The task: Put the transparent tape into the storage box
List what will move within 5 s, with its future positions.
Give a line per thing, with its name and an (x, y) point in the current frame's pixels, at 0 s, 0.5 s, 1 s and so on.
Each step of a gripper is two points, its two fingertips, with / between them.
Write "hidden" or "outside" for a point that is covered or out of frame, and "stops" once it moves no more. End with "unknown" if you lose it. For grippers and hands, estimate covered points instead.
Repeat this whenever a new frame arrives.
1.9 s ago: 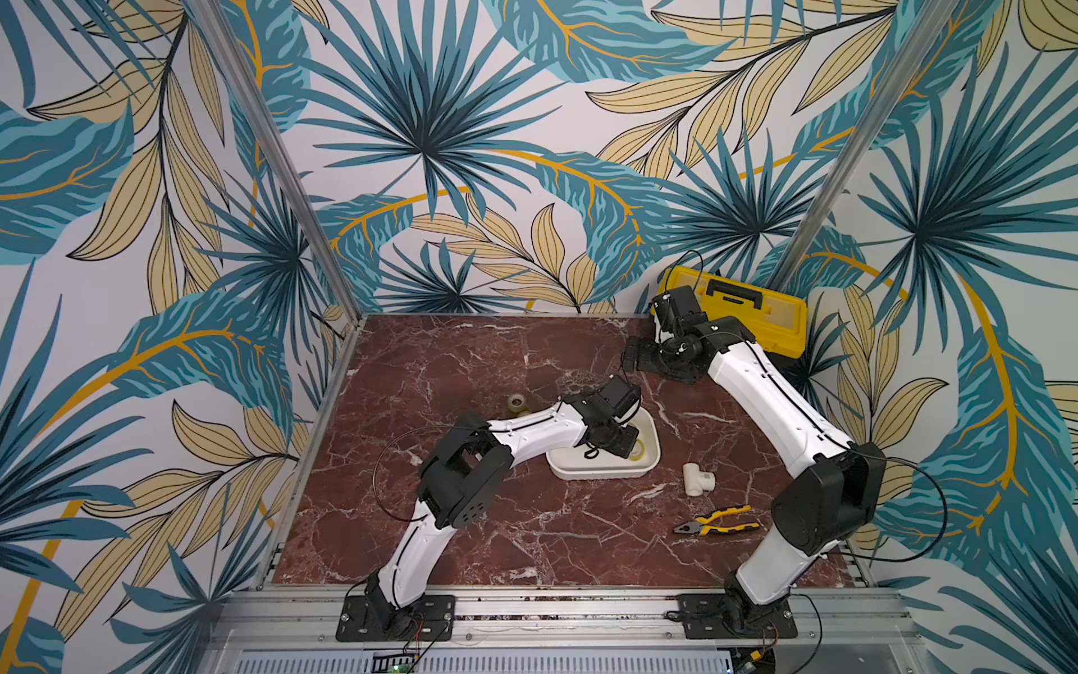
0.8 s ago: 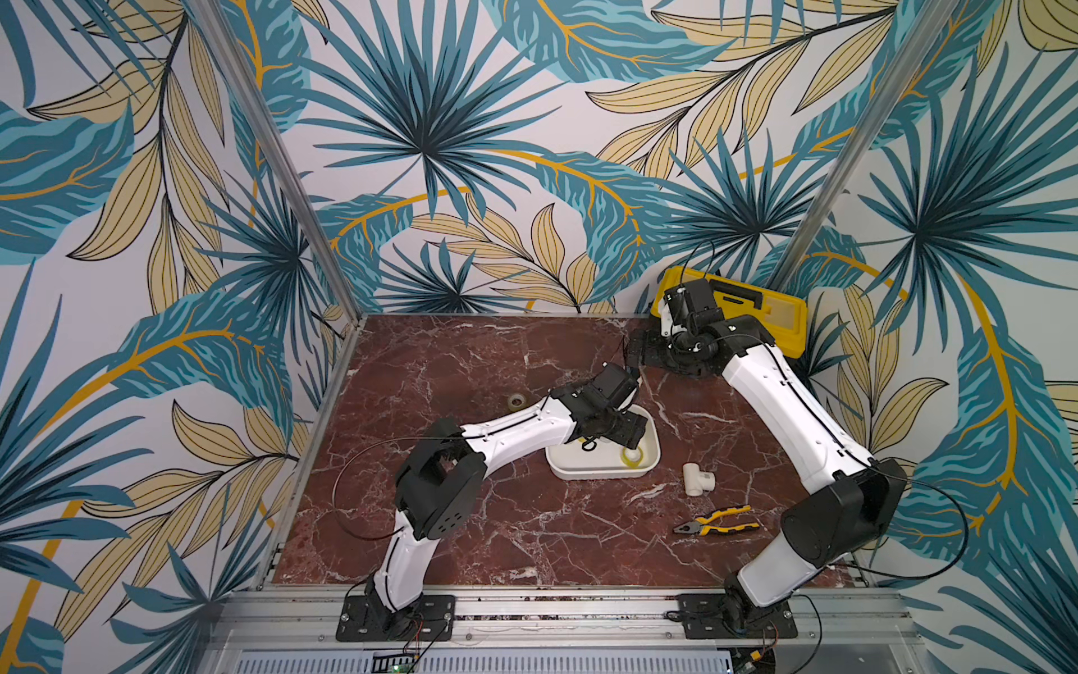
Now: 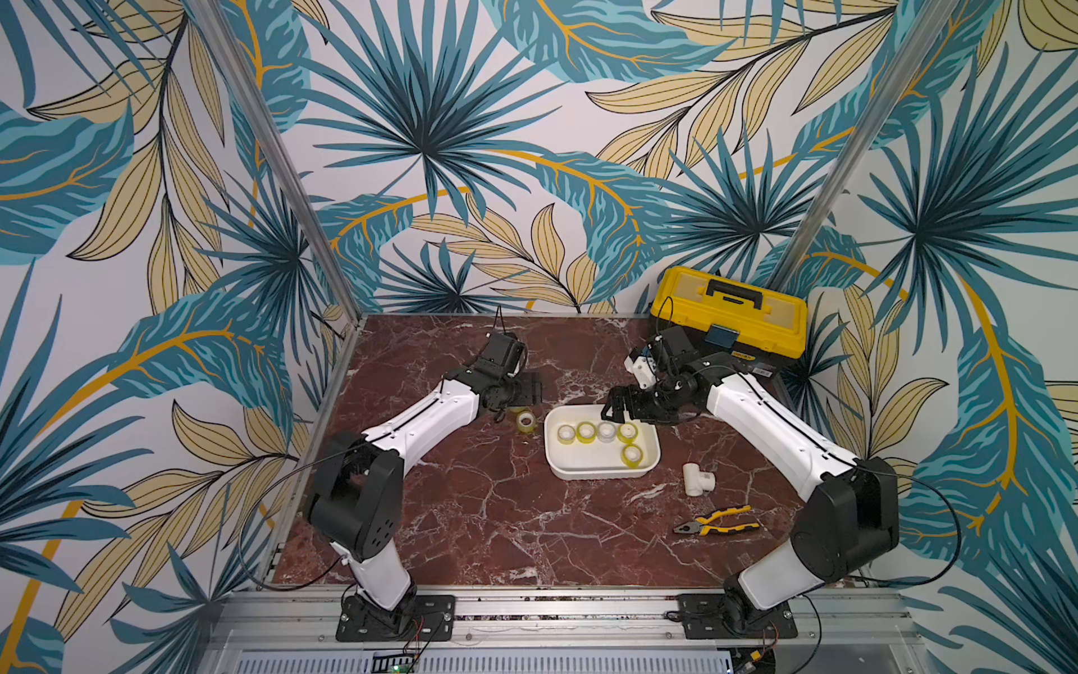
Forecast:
transparent tape roll with yellow core: (526, 421) (526, 421) (526, 421) (526, 421) (526, 421) hidden hidden hidden hidden hidden (608, 457)
robot's left gripper: (510, 392)/(542, 390) (508, 412)/(536, 408) (501, 422)/(525, 418) (503, 425)/(524, 421) (514, 420)/(523, 418) (506, 427)/(510, 427) (562, 402)/(566, 403) (589, 444)/(593, 446) (602, 453)/(605, 455) (601, 455)/(606, 457) (597, 447)/(618, 456)
robot's right gripper: (602, 416)/(640, 418) (599, 426)/(638, 424) (599, 426)/(638, 425) (599, 426)/(638, 425) (600, 425)/(639, 424) (600, 421)/(639, 421) (605, 414)/(645, 414) (620, 420)/(663, 419) (626, 427)/(669, 426) stops

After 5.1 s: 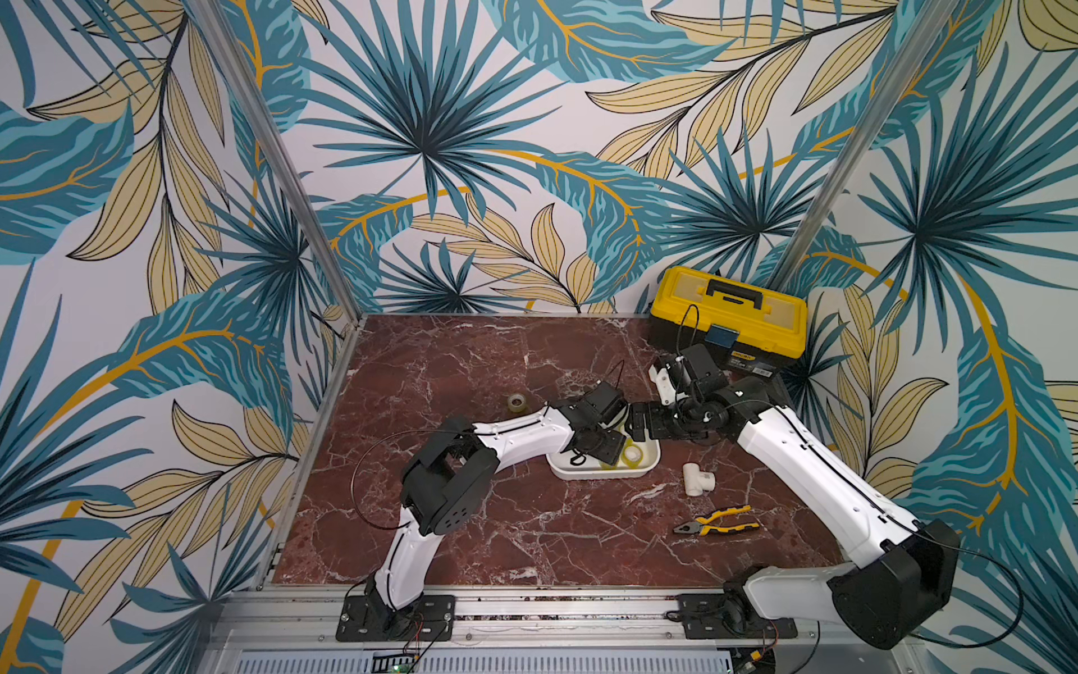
transparent tape roll with pale core: (517, 403) hidden hidden hidden hidden hidden hidden hidden (568, 413) hidden hidden
robot's left gripper: (597, 442)/(620, 453) (556, 402)/(586, 408) (507, 402)/(535, 400) (494, 411)/(518, 407) (496, 406)/(517, 402) (497, 403)/(517, 399) (504, 402)/(509, 401) (502, 399)/(505, 399) (559, 411)/(563, 413) (572, 448)/(575, 450) (578, 458)/(581, 459)
robot's right gripper: (626, 427)/(669, 426) (618, 419)/(660, 419) (600, 415)/(640, 416) (593, 417)/(631, 419) (589, 411)/(627, 413) (588, 410)/(626, 412) (588, 409)/(626, 411) (588, 407)/(626, 409) (609, 405)/(649, 410) (617, 407)/(657, 414) (620, 411)/(661, 418)

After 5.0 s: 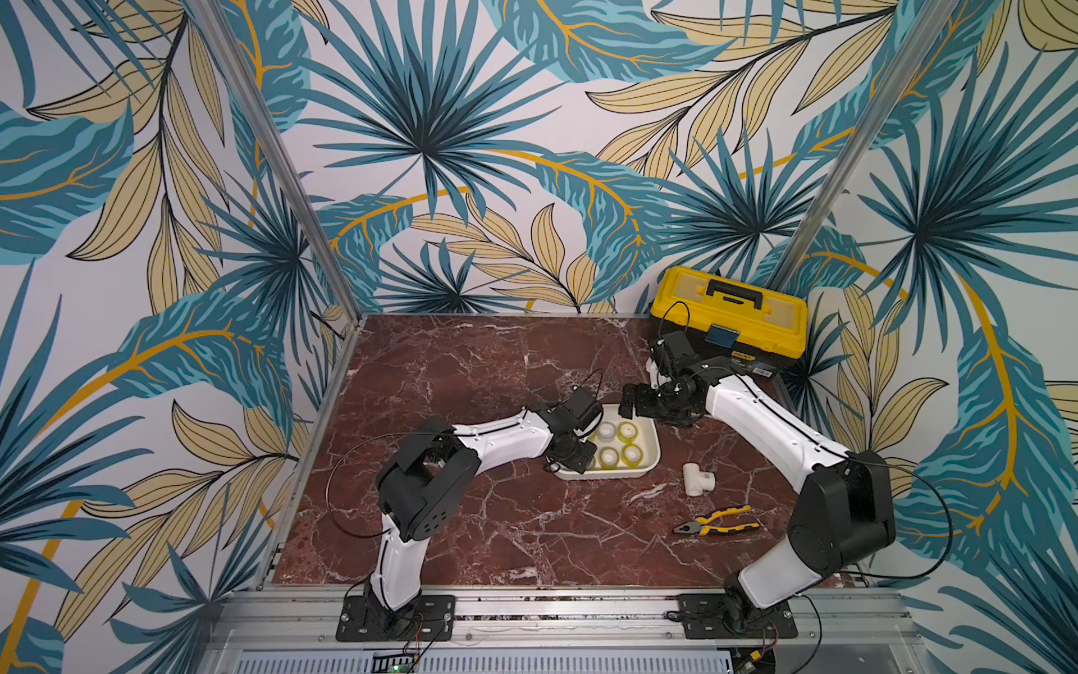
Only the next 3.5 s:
robot's left gripper: (578, 458)/(581, 459) (571, 451)/(590, 461) (561, 417)/(592, 432) (445, 357)/(495, 361) (381, 411)/(426, 405) (396, 405)/(439, 401) (404, 402)/(446, 402) (406, 401)/(448, 402)
robot's right gripper: (620, 411)/(661, 418) (621, 410)/(661, 418) (628, 399)/(671, 405) (678, 367)/(727, 371) (706, 387)/(752, 400) (706, 400)/(749, 412) (683, 406)/(723, 412) (679, 403)/(719, 407)

